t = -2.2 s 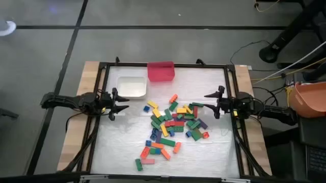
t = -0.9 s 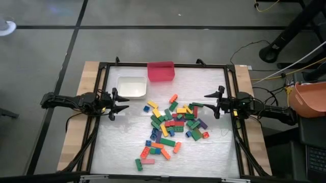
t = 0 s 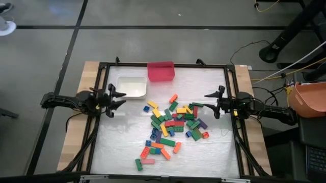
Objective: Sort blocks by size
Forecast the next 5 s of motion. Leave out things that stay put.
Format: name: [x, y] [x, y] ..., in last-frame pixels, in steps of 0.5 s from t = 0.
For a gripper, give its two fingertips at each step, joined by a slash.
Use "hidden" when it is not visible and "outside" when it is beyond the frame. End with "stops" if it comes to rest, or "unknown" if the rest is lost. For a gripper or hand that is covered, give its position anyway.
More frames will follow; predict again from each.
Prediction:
small blue block: [147, 109] [147, 109] [147, 109] [147, 109] [147, 109] hidden hidden hidden [156, 87] [155, 72] [156, 75]
robot's left gripper: [126, 95]/[126, 100] [132, 96]/[133, 101] [146, 103]/[146, 108] [149, 103]/[148, 108] [148, 106]/[147, 110] [148, 107]/[146, 112] [148, 109]/[147, 112] [152, 108]/[152, 111] [158, 80]/[159, 84] [154, 67]/[156, 71] [154, 67]/[157, 72]

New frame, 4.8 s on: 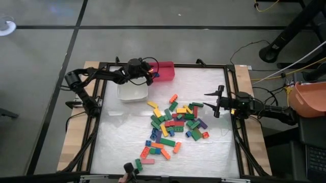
thin green block: [198, 105] [198, 105] [198, 105] [198, 105] [198, 105] [196, 103] [191, 100] [175, 97] [159, 94] [145, 91] [139, 92]
large orange bin: [312, 100] [314, 97] [315, 95] [317, 94] [316, 94] [314, 95] [312, 98] [311, 98] stops
robot's left gripper: [154, 67]/[157, 72] [154, 67]/[157, 72] [154, 67]/[157, 72] [154, 67]/[157, 72] [154, 67]/[157, 72] [154, 67]/[157, 73] [157, 70]/[160, 76] [155, 71]/[157, 77] [146, 83]/[148, 89] [138, 99]/[139, 105] [133, 114]/[134, 120]
robot's right gripper: [202, 103]/[204, 96] [201, 104]/[201, 96] [200, 106]/[201, 99] [200, 108]/[200, 101] [200, 109]/[201, 102] [200, 107]/[201, 103] [195, 101]/[196, 99] [191, 93]/[191, 91] [170, 91]/[170, 89] [147, 92]/[147, 90] [142, 91]/[142, 88]

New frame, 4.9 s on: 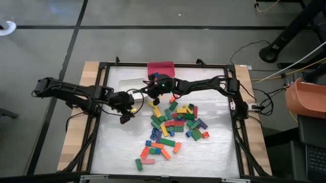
green block: [139, 165] [139, 165] [139, 165] [139, 165] [139, 165] [140, 164] [142, 145] [139, 102] [137, 93] [136, 92] [135, 91]
robot's left gripper: [133, 111]/[134, 117] [136, 127]/[134, 134] [138, 150]/[133, 158] [141, 160]/[135, 167] [141, 161]/[136, 165] [139, 163]/[137, 165] [142, 140]/[141, 143] [137, 95]/[137, 98] [133, 84]/[135, 88] stops
robot's right gripper: [142, 91]/[142, 89] [142, 92]/[141, 87] [151, 87]/[150, 81] [156, 85]/[155, 78] [157, 92]/[155, 85] [161, 110]/[157, 104] [179, 130]/[175, 125] [183, 141]/[178, 137] [183, 146]/[178, 142] [182, 148]/[177, 144] [180, 148]/[175, 145]

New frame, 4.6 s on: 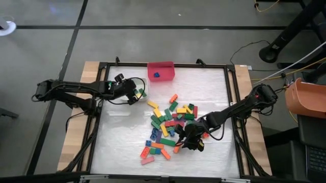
orange block: [177, 147] [176, 148] [174, 149] [159, 123] [146, 94] [141, 87] stops
robot's left gripper: [133, 84]/[136, 89] [133, 84]/[136, 90] [137, 100]/[139, 105] [135, 118]/[135, 124] [132, 125]/[132, 131] [134, 123]/[135, 129] [136, 124]/[137, 130] [142, 132]/[142, 138] [144, 143]/[144, 150] [143, 150]/[143, 156] [142, 149]/[143, 155]
robot's right gripper: [182, 148]/[177, 144] [180, 148]/[176, 145] [176, 147]/[174, 146] [160, 123]/[158, 121] [145, 90]/[144, 88] [142, 87]/[141, 84] [142, 88]/[141, 82] [146, 87]/[144, 81] [152, 85]/[150, 78] [153, 84]/[152, 77] [156, 85]/[154, 79]

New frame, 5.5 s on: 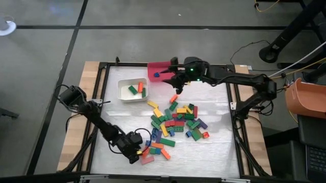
wide orange block: [145, 152] [146, 151] [143, 150] [143, 150] [143, 150] [143, 150] [143, 150] [143, 148] [145, 139] [143, 104] [140, 86]
robot's left gripper: [141, 149]/[142, 154] [141, 146]/[142, 151] [141, 146]/[141, 147] [134, 146]/[134, 146] [138, 148]/[140, 151] [140, 147]/[144, 150] [142, 148]/[145, 151] [141, 147]/[144, 150] [145, 142]/[146, 144] [145, 108]/[146, 110] [138, 84]/[140, 87]
robot's right gripper: [162, 80]/[161, 73] [171, 85]/[169, 77] [175, 90]/[172, 82] [175, 90]/[172, 83] [175, 90]/[172, 83] [176, 91]/[173, 83] [177, 91]/[174, 84] [177, 91]/[174, 84] [177, 88]/[174, 81] [179, 94]/[175, 88] [176, 98]/[171, 94]

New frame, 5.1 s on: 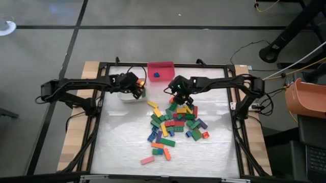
orange block: [174, 99] [172, 99] [171, 99] [164, 95] [152, 88] [144, 84] [143, 84] [144, 84] [141, 84] stops
robot's left gripper: [137, 84]/[139, 87] [135, 85]/[139, 89] [137, 86]/[140, 90] [137, 87]/[141, 91] [140, 88]/[143, 92] [139, 91]/[141, 96] [139, 94]/[141, 99] [148, 100]/[148, 106] [156, 107]/[154, 113] [161, 110]/[158, 115] [159, 110]/[157, 115]
robot's right gripper: [176, 99]/[171, 95] [177, 98]/[172, 93] [177, 99]/[173, 96] [169, 94]/[167, 92] [152, 84]/[151, 80] [145, 85]/[144, 81] [140, 86]/[139, 82] [152, 80]/[151, 76] [171, 80]/[169, 76] [181, 88]/[179, 84] [187, 90]/[184, 87]

